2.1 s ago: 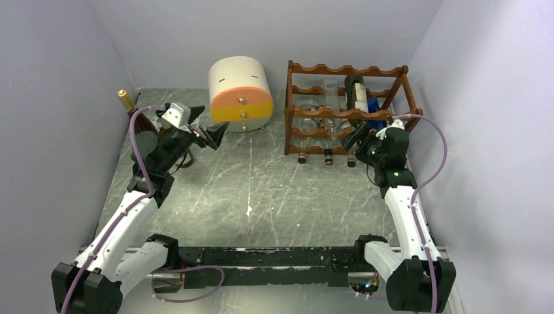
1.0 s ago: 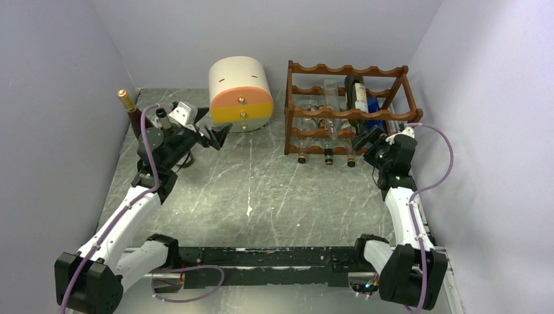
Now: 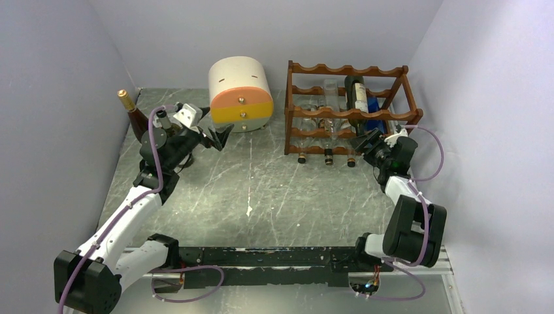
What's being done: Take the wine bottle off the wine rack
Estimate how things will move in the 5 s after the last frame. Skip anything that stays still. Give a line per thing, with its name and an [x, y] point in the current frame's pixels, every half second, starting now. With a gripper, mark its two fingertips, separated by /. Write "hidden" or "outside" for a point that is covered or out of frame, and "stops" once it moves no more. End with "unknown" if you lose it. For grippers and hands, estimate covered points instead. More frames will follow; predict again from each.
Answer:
dark green wine bottle with white label: [357, 102] [357, 102] [357, 102] [357, 102] [357, 103] [357, 105] [357, 104] [357, 102] [357, 102] [360, 104] [366, 112]
robot's right gripper: [349, 139]/[360, 149] [350, 132]/[359, 140] [351, 133]/[357, 139] [351, 135]/[355, 139] [352, 136]/[355, 140] [352, 141]/[355, 144] [349, 136]/[359, 144] [353, 131]/[360, 137] [354, 132]/[358, 135] [356, 134]/[359, 136] [358, 145]/[362, 148]

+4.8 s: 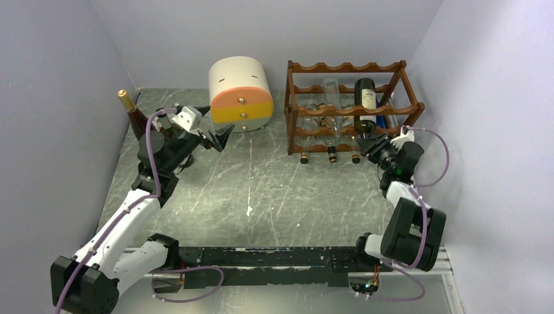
dark green wine bottle with white label: [365, 107] [366, 123] [366, 133] [374, 154] [367, 185] [329, 186] [297, 177] [269, 184] [264, 182] [258, 180] [239, 160]
robot's left gripper: [211, 107]/[234, 125] [218, 110]/[240, 130] [218, 110]/[240, 130] [223, 112]/[244, 131] [227, 113]/[247, 133] [242, 121]/[259, 145] [285, 160]/[290, 188] [285, 164]/[291, 192] [281, 165]/[286, 190] [277, 164]/[283, 186] [248, 143]/[261, 159]
robot's right gripper: [357, 140]/[361, 143] [358, 155]/[362, 158] [363, 161]/[367, 166] [372, 174]/[377, 180] [374, 194]/[380, 200] [347, 191]/[354, 194] [320, 179]/[326, 180] [284, 186]/[291, 185] [286, 180]/[293, 179] [280, 178]/[297, 175] [296, 151]/[319, 147]

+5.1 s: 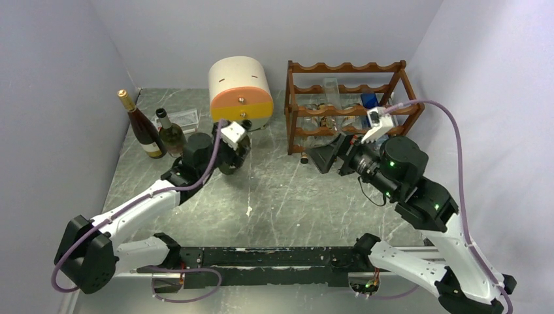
dark green wine bottle with white label: [232, 152] [214, 145] stops
robot's left gripper: [234, 133]/[250, 147] [201, 127]/[220, 131] [200, 127]/[219, 131] [198, 128]/[218, 132] [191, 115]/[216, 119] [187, 107]/[215, 117] [202, 108]/[228, 125] [226, 115]/[246, 137] [233, 118]/[253, 141] [242, 124]/[260, 148] [244, 127]/[262, 151]
robot's right gripper: [307, 148]/[330, 146] [307, 153]/[332, 152] [317, 156]/[341, 156] [317, 157]/[341, 158] [311, 159]/[337, 160] [298, 170]/[324, 169] [317, 158]/[337, 166] [333, 144]/[343, 154] [331, 136]/[339, 144] [331, 131]/[337, 138] [331, 131]/[335, 136]

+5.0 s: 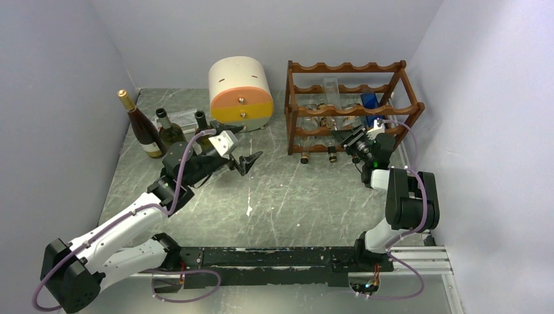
clear glass wine bottle: [333, 105] [334, 107] [335, 114] [340, 131] [344, 139] [344, 138] [337, 147] [321, 164] [303, 183] [291, 191] [280, 190]
robot's left gripper: [244, 127]/[262, 151] [246, 128]/[263, 152] [247, 129]/[264, 153] [250, 131]/[267, 156] [250, 131]/[267, 155] [250, 131]/[267, 155] [251, 133]/[268, 156] [251, 133]/[268, 156] [284, 155]/[289, 183] [298, 184]/[299, 212] [299, 192]/[300, 212]
robot's right gripper: [331, 131]/[334, 135] [332, 133]/[335, 136] [335, 141]/[338, 144] [339, 154]/[342, 157] [344, 160]/[348, 164] [349, 159]/[353, 164] [353, 163]/[358, 169] [348, 170]/[353, 174] [331, 185]/[336, 188] [319, 191]/[324, 193] [302, 196]/[308, 197]

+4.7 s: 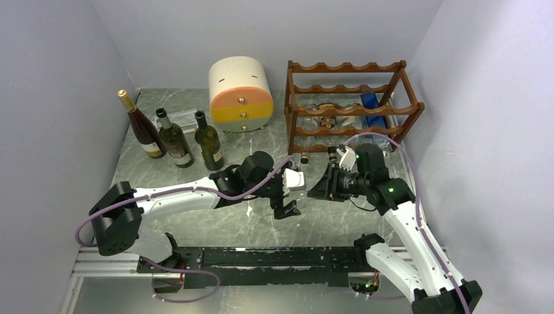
clear glass wine bottle: [282, 192] [278, 189] [259, 181] [245, 165] [241, 153] stops
robot's left gripper: [299, 187]/[301, 214] [296, 192]/[297, 209] [280, 173]/[286, 189] [241, 132]/[254, 141] [239, 129]/[251, 138] [239, 134]/[250, 141] [234, 130]/[253, 141] [223, 114]/[245, 128] [215, 111]/[239, 128] stops
robot's right gripper: [309, 194]/[315, 195] [299, 195]/[305, 196] [294, 167]/[314, 167] [307, 157]/[328, 160] [304, 161]/[326, 165] [305, 162]/[327, 166] [307, 161]/[329, 165] [303, 172]/[326, 176] [299, 160]/[320, 167] [335, 153]/[352, 165] [327, 155]/[340, 164]

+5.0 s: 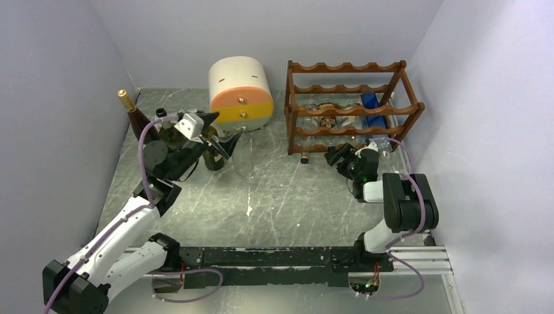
clear bottle with black and gold label: [328, 126] [328, 125] [328, 125] [330, 135] [334, 147] [337, 154] [323, 182] [312, 195] [310, 192] [310, 192] [299, 195]
robot's left gripper: [220, 113]/[242, 130] [223, 115]/[244, 132] [228, 118]/[248, 136] [230, 118]/[250, 137] [230, 118]/[250, 137] [233, 119]/[252, 139] [242, 125]/[259, 146] [279, 153]/[288, 182] [310, 162]/[320, 188] [326, 176]/[332, 200] [317, 183]/[321, 202]
robot's right gripper: [326, 154]/[339, 163] [325, 150]/[331, 156] [326, 152]/[329, 155] [334, 161]/[338, 164] [337, 173]/[341, 176] [343, 179]/[348, 183] [349, 181]/[355, 184] [341, 180]/[347, 182] [340, 172]/[346, 174] [339, 172]/[346, 174] [330, 172]/[348, 173]

